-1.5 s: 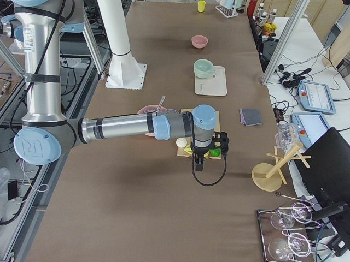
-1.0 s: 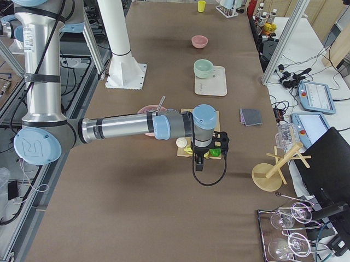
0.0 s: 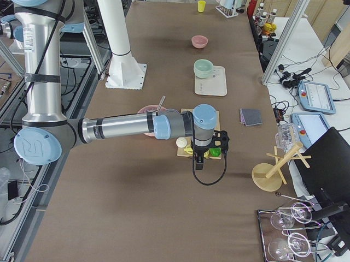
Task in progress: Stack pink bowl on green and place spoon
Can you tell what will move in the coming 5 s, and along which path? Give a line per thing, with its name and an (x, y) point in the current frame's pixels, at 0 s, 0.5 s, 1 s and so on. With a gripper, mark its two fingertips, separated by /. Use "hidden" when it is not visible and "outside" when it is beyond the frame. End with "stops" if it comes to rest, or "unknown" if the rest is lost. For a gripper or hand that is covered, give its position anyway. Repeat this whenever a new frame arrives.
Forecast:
robot's left gripper: outside/(194, 2) outside/(194, 1) outside/(195, 1) outside/(196, 1) outside/(197, 1) outside/(203, 0) (205, 10)/(205, 13) (203, 28)/(204, 32) (200, 36)/(201, 40) (198, 39)/(198, 41) (197, 36)/(197, 36)
robot's right gripper: (198, 148)/(198, 166) (198, 148)/(199, 166) (199, 147)/(199, 165) (199, 145)/(199, 163) (199, 145)/(199, 163) (199, 142)/(199, 160) (202, 140)/(202, 158) stops

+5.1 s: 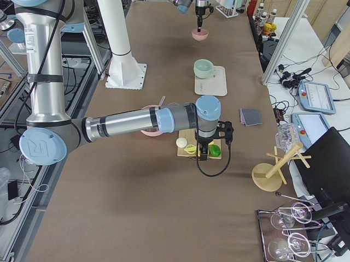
small pink bowl: (200, 34) (207, 33) (214, 31) (216, 33) (216, 35) (216, 36) (216, 36) (217, 36) (210, 51) (205, 59) (205, 61)
white spoon: hidden hidden (199, 119) (199, 119) (199, 119) (200, 117) (201, 113) (203, 110) (209, 103) (210, 101) (210, 100)
robot's left gripper: (197, 34)/(197, 34) (204, 28)/(204, 28) (210, 29)/(210, 29) (211, 33)/(212, 33) (211, 34)/(211, 34) (211, 34)/(211, 34) (211, 34)/(211, 34) (212, 34)/(212, 34) (206, 49)/(206, 49) (200, 57)/(200, 57) (200, 58)/(200, 59)
robot's right gripper: (203, 139)/(203, 157) (209, 120)/(209, 136) (208, 105)/(209, 118) (206, 111)/(208, 122) (203, 113)/(205, 122) (202, 116)/(204, 125) (203, 120)/(203, 122) (207, 111)/(208, 113) (214, 103)/(215, 105) stops

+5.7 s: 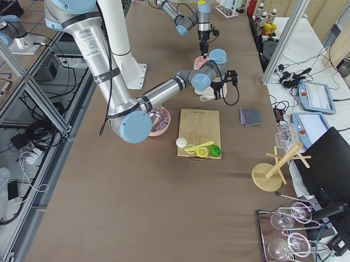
white spoon: (210, 98) (206, 77) (204, 64) (205, 66) stops
robot's left gripper: (202, 58)/(204, 60) (209, 45)/(213, 46) (213, 32)/(217, 33) (213, 31)/(216, 32) (215, 30)/(218, 31) (220, 15)/(222, 17) (214, 1)/(214, 5) outside/(207, 5) outside/(204, 1) outside outside/(196, 1)
robot's right gripper: (216, 97)/(216, 99) (213, 78)/(213, 80) (208, 61)/(208, 63) (212, 61)/(212, 63) (212, 56)/(211, 66) (218, 74)/(218, 85) (221, 115)/(226, 127) (209, 163)/(214, 180) (205, 172)/(208, 192) (205, 164)/(207, 183) (205, 159)/(207, 179)

